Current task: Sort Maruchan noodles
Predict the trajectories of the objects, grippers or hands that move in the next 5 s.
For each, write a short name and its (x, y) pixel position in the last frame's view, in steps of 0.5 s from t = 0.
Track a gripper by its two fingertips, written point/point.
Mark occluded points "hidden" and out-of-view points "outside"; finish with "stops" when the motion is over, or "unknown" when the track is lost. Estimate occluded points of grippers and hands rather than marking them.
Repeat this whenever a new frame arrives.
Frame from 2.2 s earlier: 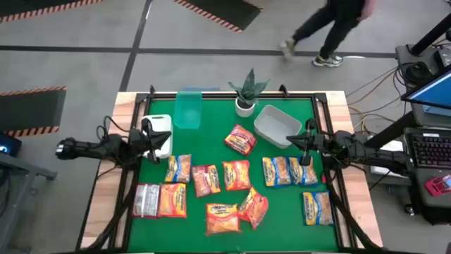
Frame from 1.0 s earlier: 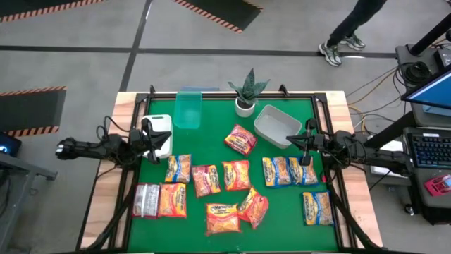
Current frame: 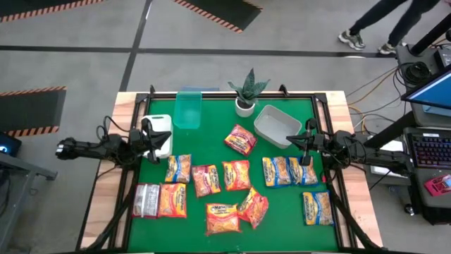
robot's left gripper: (171, 133)/(171, 133) (171, 133)/(171, 133) (171, 133)/(171, 133) (164, 128)/(164, 128) (154, 121)/(154, 121) (150, 119)/(150, 119) (151, 123)/(151, 123) (167, 126)/(167, 126) (198, 142)/(198, 142) (214, 154)/(214, 154) (225, 170)/(225, 170)
robot's right gripper: (283, 140)/(283, 140) (283, 140)/(283, 140) (283, 140)/(283, 140) (283, 140)/(283, 140) (283, 140)/(283, 140) (286, 132)/(286, 132) (284, 127)/(284, 127) (270, 126)/(270, 125) (262, 136)/(262, 136) (257, 159)/(257, 159) (260, 172)/(260, 172)

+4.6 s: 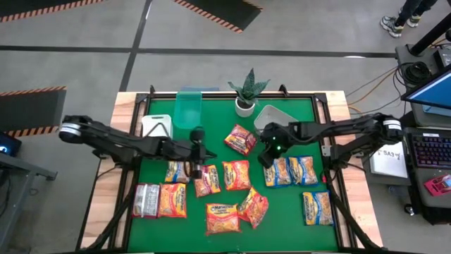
orange noodle packet: (237, 175) (237, 175) (237, 175) (235, 174) (234, 174) (234, 174) (234, 174) (234, 171) (232, 161) (226, 148) (211, 130)
robot's left gripper: (217, 158)/(217, 158) (227, 173)/(227, 173) (228, 177)/(228, 177) (225, 175)/(225, 175) (224, 175)/(224, 175) (224, 176)/(224, 176) (224, 176)/(224, 176) (222, 174)/(222, 174) (217, 163)/(217, 163) (206, 142)/(206, 142) (182, 111)/(182, 111)
robot's right gripper: (259, 163)/(259, 163) (260, 173)/(260, 173) (258, 173)/(262, 170) (247, 175)/(255, 169) (240, 176)/(250, 170) (233, 175)/(242, 169) (232, 172)/(236, 169) (232, 169)/(233, 167) (232, 159)/(233, 158) (229, 147)/(229, 145) (215, 131)/(216, 130)

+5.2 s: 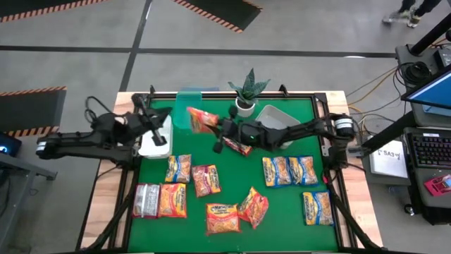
orange noodle packet: (203, 121) (186, 106) (181, 106) (182, 110) (184, 114) (182, 118) stops
robot's left gripper: (170, 107)/(170, 107) (157, 107)/(157, 107) (157, 108)/(157, 108) (158, 108)/(158, 108) (158, 108)/(158, 108) (158, 108)/(158, 108) (158, 108)/(158, 108) (163, 109)/(163, 109) (188, 117)/(188, 117) (191, 160)/(191, 160) (196, 179)/(196, 179)
robot's right gripper: (204, 120)/(205, 119) (188, 107)/(189, 106) (183, 106)/(183, 105) (185, 112)/(185, 111) (185, 116)/(186, 113) (185, 121)/(186, 115) (188, 124)/(189, 118) (197, 122)/(198, 115) (221, 148)/(222, 142) (235, 169)/(237, 165) (242, 178)/(245, 173)

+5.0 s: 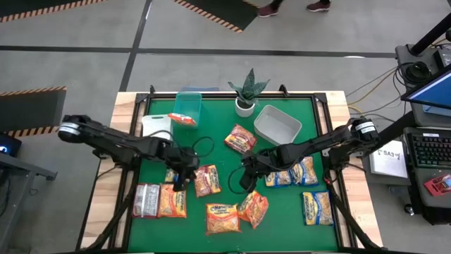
red noodle packet: (206, 180) (206, 180) (213, 179) (216, 179) (215, 178) (214, 177) (214, 176) (215, 175) (215, 174) (216, 169) (218, 176)
robot's left gripper: (196, 179)/(196, 179) (198, 182)/(198, 182) (208, 173)/(208, 173) (206, 187)/(206, 187) (205, 186)/(205, 186) (204, 184)/(204, 184) (206, 184)/(206, 184) (206, 184)/(206, 184) (204, 179)/(204, 179) (203, 163)/(203, 163) (208, 163)/(207, 168)
robot's right gripper: (242, 178)/(245, 173) (243, 177)/(247, 171) (233, 171)/(239, 165) (230, 172)/(238, 164) (225, 174)/(233, 167) (217, 177)/(223, 170) (215, 175)/(220, 170) (216, 172)/(218, 171) (216, 169)/(216, 169) (217, 167)/(217, 167) (218, 173)/(218, 173)

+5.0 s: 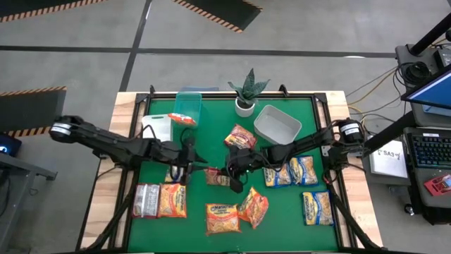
red noodle packet: (218, 176) (218, 177) (219, 179) (219, 181) (220, 181) (222, 175) (229, 163) (238, 154) stops
robot's left gripper: (208, 163)/(207, 168) (212, 167)/(211, 177) (212, 174)/(212, 175) (213, 176)/(213, 176) (213, 177)/(213, 177) (207, 167)/(207, 169) (200, 159)/(200, 162) (202, 153)/(202, 155) (218, 159)/(218, 161) (226, 162)/(226, 164) (229, 163)/(229, 165)
robot's right gripper: (218, 173)/(218, 173) (219, 174)/(219, 174) (222, 178)/(222, 171) (225, 180)/(227, 167) (221, 180)/(221, 175) (223, 175)/(223, 175) (233, 157)/(233, 157) (258, 137)/(258, 137) (264, 154)/(264, 154) (255, 161)/(258, 160) (247, 157)/(256, 153)

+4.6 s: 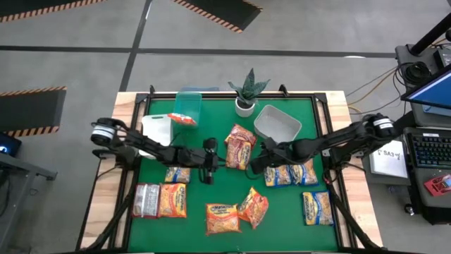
red noodle packet: (238, 154) (238, 154) (237, 154) (236, 154) (236, 154) (236, 151) (260, 132) (286, 112) (281, 113) (275, 113) (271, 114)
robot's left gripper: (228, 163)/(227, 164) (229, 163)/(229, 165) (228, 163)/(228, 165) (227, 163)/(227, 165) (227, 163)/(227, 165) (221, 159)/(221, 161) (216, 146)/(216, 148) (210, 127)/(211, 129) (207, 113)/(208, 114) stops
robot's right gripper: (254, 162)/(258, 160) (246, 156)/(256, 152) (242, 154)/(252, 150) (231, 156)/(239, 151) (234, 153)/(236, 152) (235, 150)/(235, 150) (256, 134)/(257, 134) (286, 116)/(287, 116) (279, 120)/(280, 120) (272, 115)/(273, 115) (268, 118)/(269, 118)

